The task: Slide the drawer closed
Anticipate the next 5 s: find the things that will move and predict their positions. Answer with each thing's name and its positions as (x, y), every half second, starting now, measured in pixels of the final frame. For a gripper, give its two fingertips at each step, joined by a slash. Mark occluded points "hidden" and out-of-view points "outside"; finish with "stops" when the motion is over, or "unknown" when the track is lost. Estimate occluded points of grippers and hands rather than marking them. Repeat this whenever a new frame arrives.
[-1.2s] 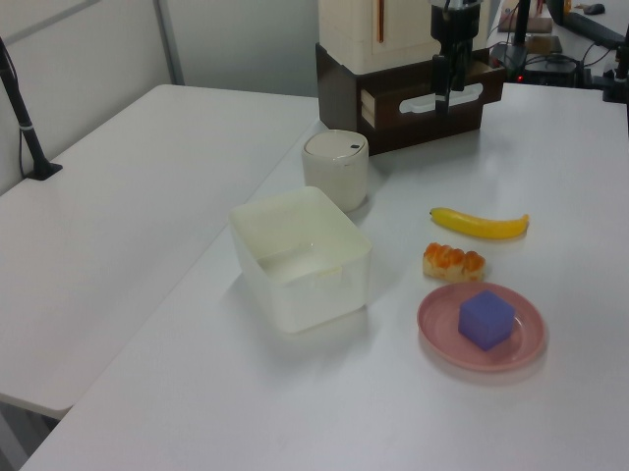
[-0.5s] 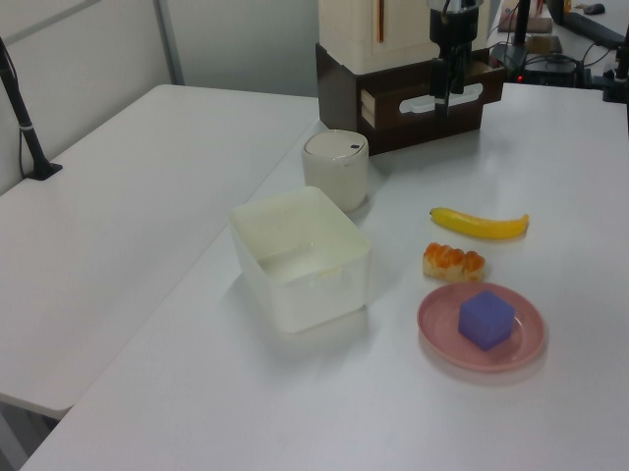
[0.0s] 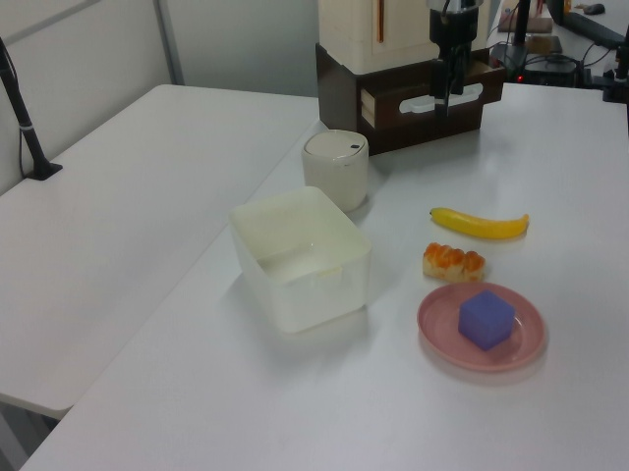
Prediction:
gripper: (456, 93)/(441, 113) (451, 105)/(445, 114) (448, 112)/(448, 112) (443, 101)/(443, 101) (446, 105)/(446, 106) (460, 101)/(460, 101) (462, 102)/(462, 102) (454, 100)/(454, 100) (454, 99)/(454, 99) (464, 100)/(464, 100) (454, 129)/(453, 129)

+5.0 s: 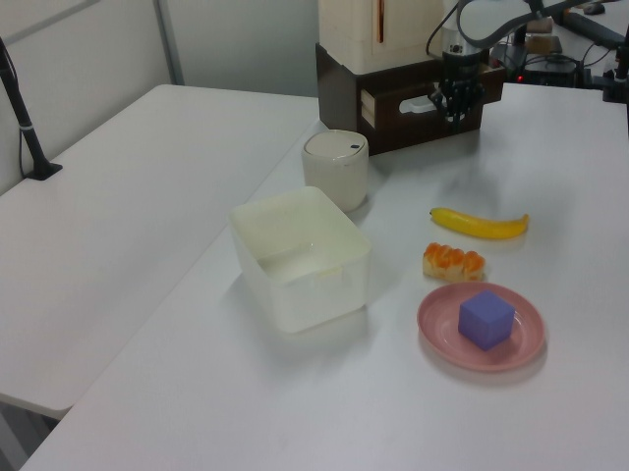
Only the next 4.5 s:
dark brown drawer with white handle: (432, 95) (430, 92) (423, 86) stops
gripper: (454, 128)/(454, 128) (442, 117)/(442, 118) (435, 96)/(434, 96) (434, 96)/(433, 96) (404, 106)/(403, 106) (390, 122)/(390, 122) (418, 107)/(414, 111) (439, 100)/(429, 112) (450, 93)/(432, 115) (455, 91)/(437, 112)

